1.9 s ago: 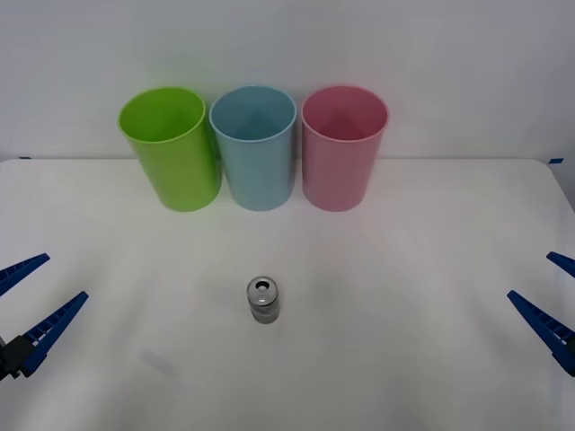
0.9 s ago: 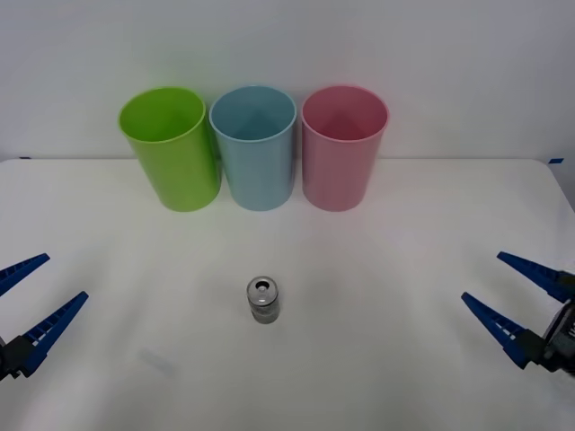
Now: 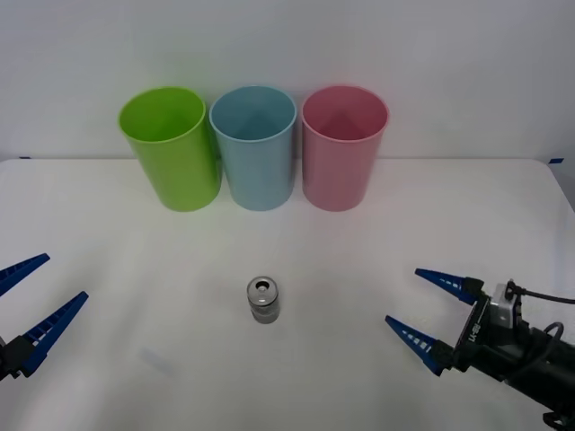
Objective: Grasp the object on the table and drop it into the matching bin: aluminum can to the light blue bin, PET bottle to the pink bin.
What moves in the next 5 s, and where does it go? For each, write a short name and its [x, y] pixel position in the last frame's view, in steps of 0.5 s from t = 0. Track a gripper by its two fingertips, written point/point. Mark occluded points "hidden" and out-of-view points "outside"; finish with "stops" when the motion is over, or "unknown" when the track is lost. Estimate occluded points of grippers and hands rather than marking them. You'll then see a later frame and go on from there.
aluminum can: [263, 300] [263, 300] [263, 300] [263, 300] [263, 300] [263, 300] [263, 300] [263, 299] [265, 292] [276, 274] [287, 256]
robot's right gripper: [391, 315]/[419, 273] [356, 320]/[383, 275] [316, 317]/[345, 273] [289, 315]/[320, 272] [273, 317]/[302, 274] [250, 314]/[278, 270] [238, 315]/[267, 271] [244, 305]/[259, 281] [251, 295]/[253, 292] [253, 286]/[255, 283] [264, 261]/[266, 258]

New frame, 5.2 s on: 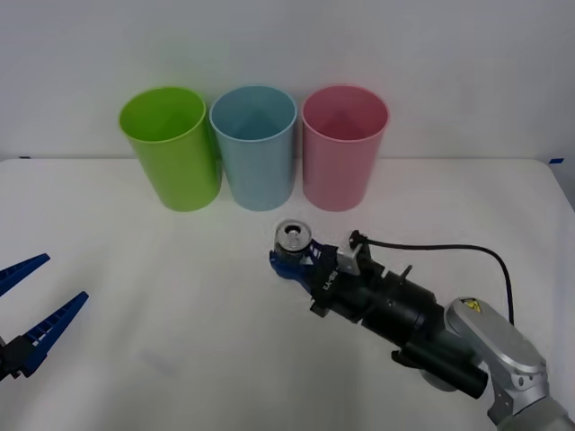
aluminum can: [291, 249] [318, 206] [328, 155] [308, 108] [278, 74] [255, 64] [249, 63] hidden hidden hidden hidden
robot's right gripper: [273, 246]/[275, 243] [300, 203]/[303, 200] [305, 148]/[308, 146] [292, 96]/[295, 95] [260, 63]/[263, 63] [237, 56]/[241, 56] [236, 57]/[240, 57] [224, 60]/[259, 54] [221, 67]/[272, 54] [241, 107]/[289, 82] [285, 169]/[326, 132]

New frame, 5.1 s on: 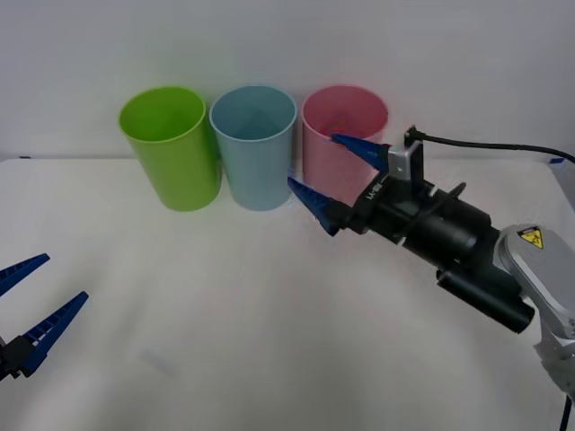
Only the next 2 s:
robot's right gripper: [292, 178]/[332, 139] [343, 231]/[377, 186] [392, 274]/[424, 227] [437, 310]/[471, 263] [456, 328]/[489, 279]

